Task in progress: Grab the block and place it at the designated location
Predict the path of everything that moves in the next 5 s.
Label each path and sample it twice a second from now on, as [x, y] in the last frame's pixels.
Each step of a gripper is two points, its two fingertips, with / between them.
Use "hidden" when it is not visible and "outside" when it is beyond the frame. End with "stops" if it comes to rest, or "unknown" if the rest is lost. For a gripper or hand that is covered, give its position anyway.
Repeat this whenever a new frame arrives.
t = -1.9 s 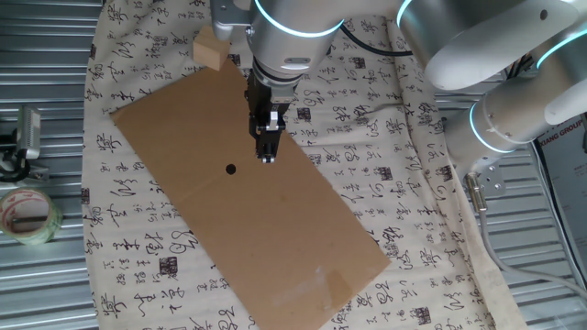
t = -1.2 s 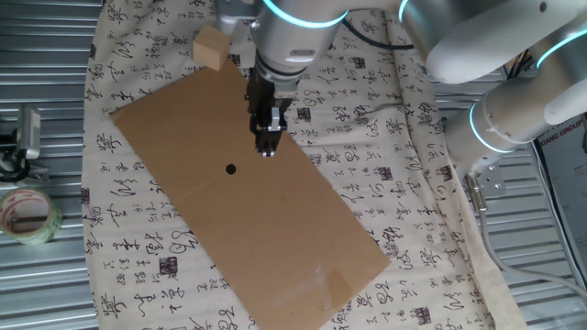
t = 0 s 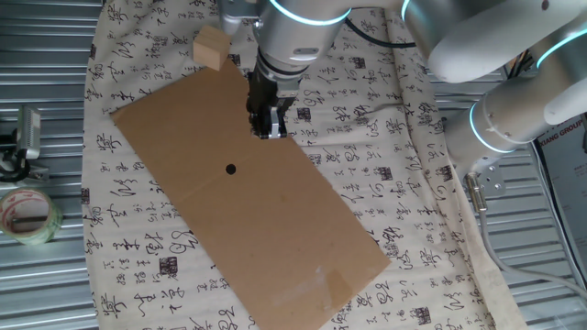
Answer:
gripper: [256, 131]/[256, 131] [256, 128]/[256, 128] [255, 124]/[254, 120] [256, 126]/[250, 111] [260, 127]/[246, 99] [264, 129]/[243, 88] [266, 122]/[243, 82] [264, 117]/[242, 82] [264, 112]/[242, 82] stops

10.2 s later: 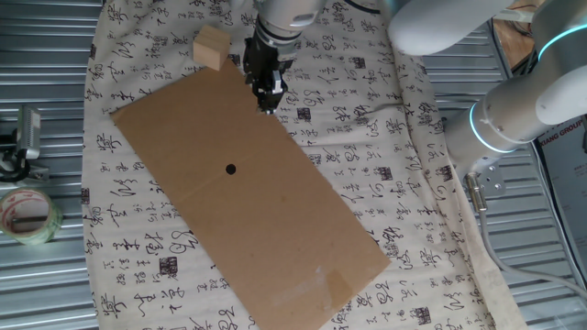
gripper: [260, 108]/[250, 83] [259, 108]/[250, 83] [257, 103]/[251, 86] [257, 95]/[250, 79] [251, 85]/[241, 65] [249, 76]/[235, 54] [246, 70]/[232, 49] [243, 63]/[230, 45] [239, 57]/[229, 43] [239, 53]/[228, 38] [240, 48]/[229, 35]

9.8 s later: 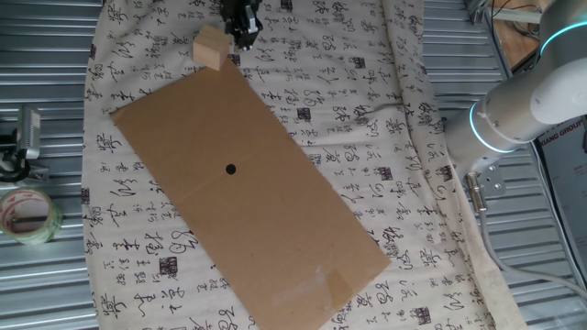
gripper: [238, 49]/[230, 33] [235, 50]/[227, 35] [226, 42]/[218, 28] [224, 39]/[215, 25] [224, 39]/[215, 26] [226, 39]/[214, 28] [227, 39]/[213, 28] [233, 41]/[209, 24] [236, 43]/[200, 18] [233, 44]/[197, 18] [232, 46]/[195, 21]

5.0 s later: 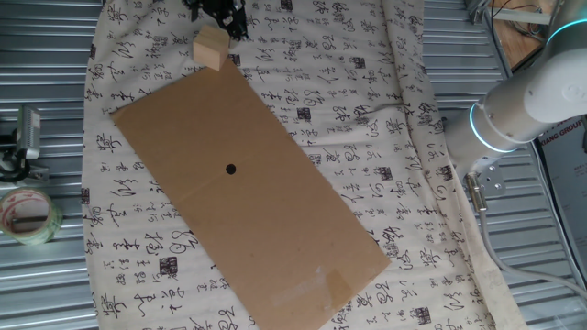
gripper: [232, 46]/[195, 21] [231, 48]/[195, 23] [230, 50]/[194, 25] [230, 52]/[194, 27] [229, 55]/[194, 30] [229, 57]/[193, 32] [228, 57]/[194, 33] [225, 58]/[197, 38] stops

